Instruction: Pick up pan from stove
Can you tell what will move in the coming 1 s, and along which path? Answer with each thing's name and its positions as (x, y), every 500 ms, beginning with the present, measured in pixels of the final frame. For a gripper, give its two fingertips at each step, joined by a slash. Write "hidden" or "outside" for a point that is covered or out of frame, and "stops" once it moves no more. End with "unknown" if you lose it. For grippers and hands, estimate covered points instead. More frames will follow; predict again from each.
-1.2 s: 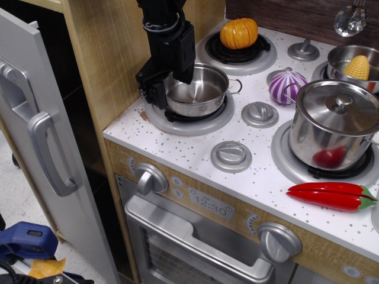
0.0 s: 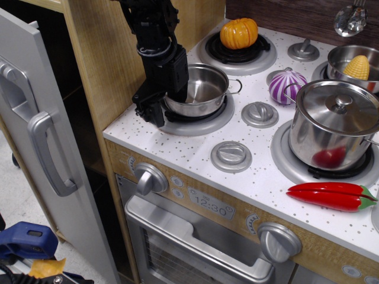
black robot gripper: (160, 126)/(182, 102) (168, 120)/(177, 104) (170, 113)/(176, 99)

